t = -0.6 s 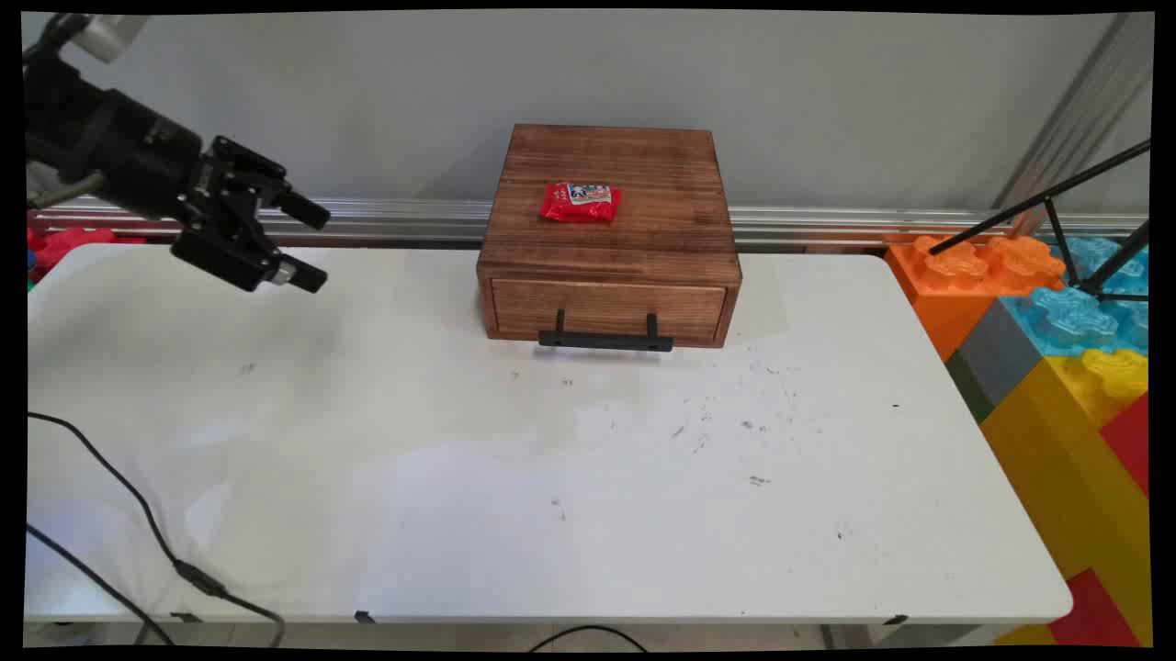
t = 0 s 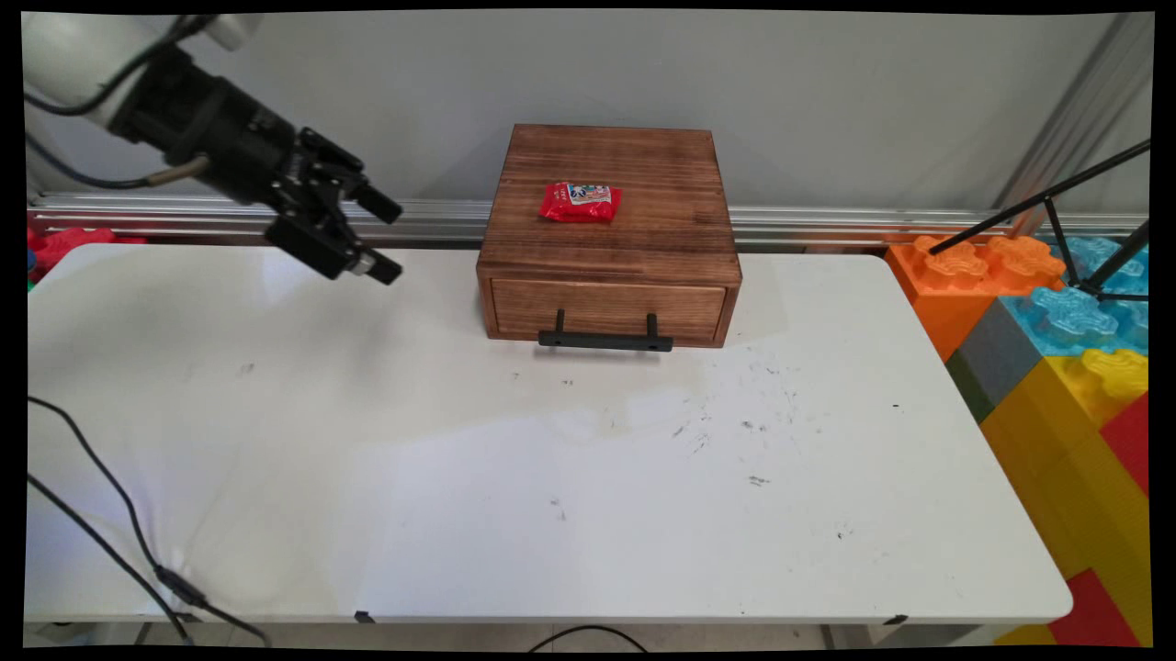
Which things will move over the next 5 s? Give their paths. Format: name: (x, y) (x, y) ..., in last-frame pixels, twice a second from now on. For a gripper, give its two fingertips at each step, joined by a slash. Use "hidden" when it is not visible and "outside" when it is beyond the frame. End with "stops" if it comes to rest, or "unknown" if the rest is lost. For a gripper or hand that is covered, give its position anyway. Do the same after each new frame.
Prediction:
wooden drawer with black handle: (608, 268) (608, 268) (608, 268) (608, 268) (608, 268) (608, 270) (608, 278) (608, 292) (608, 308) (608, 327) (608, 346)
blue snack box: hidden hidden hidden hidden hidden hidden hidden hidden (605, 296) (604, 314) (602, 334)
robot gripper: (397, 275)/(397, 215) (468, 315)/(469, 252) (538, 354)/(540, 290) (573, 372)/(576, 311) (592, 388)/(597, 327) (601, 404)/(604, 340) (605, 420)/(607, 354) (606, 440)/(608, 373) (607, 467)/(609, 398) (607, 498)/(609, 425) (606, 530)/(607, 454)

